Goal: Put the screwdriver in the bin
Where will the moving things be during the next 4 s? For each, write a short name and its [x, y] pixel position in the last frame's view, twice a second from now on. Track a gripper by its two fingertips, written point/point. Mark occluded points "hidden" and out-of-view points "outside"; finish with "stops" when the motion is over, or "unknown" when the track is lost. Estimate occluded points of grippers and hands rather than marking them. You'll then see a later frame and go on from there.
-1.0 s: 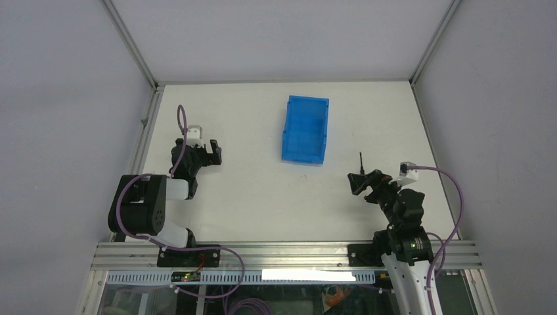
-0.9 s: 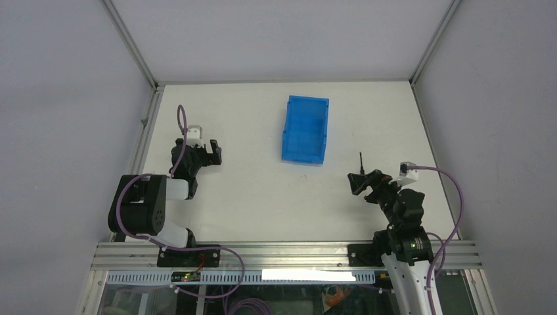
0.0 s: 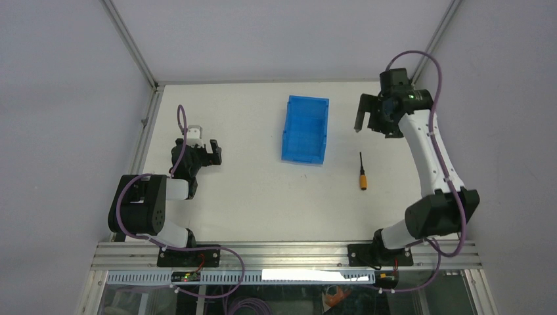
orange-handled screwdriver: [362, 171] [362, 171] [363, 156] [365, 116] [317, 114] [304, 131] [305, 135] [308, 134] [310, 133]
robot's right gripper: [360, 130]/[387, 135] [354, 180]/[374, 183] [365, 161]/[367, 161] [366, 119]/[369, 120] [306, 117]/[309, 118] [302, 140]/[305, 141] [301, 136]/[313, 137] [311, 107]/[337, 107] [347, 148]/[373, 151]

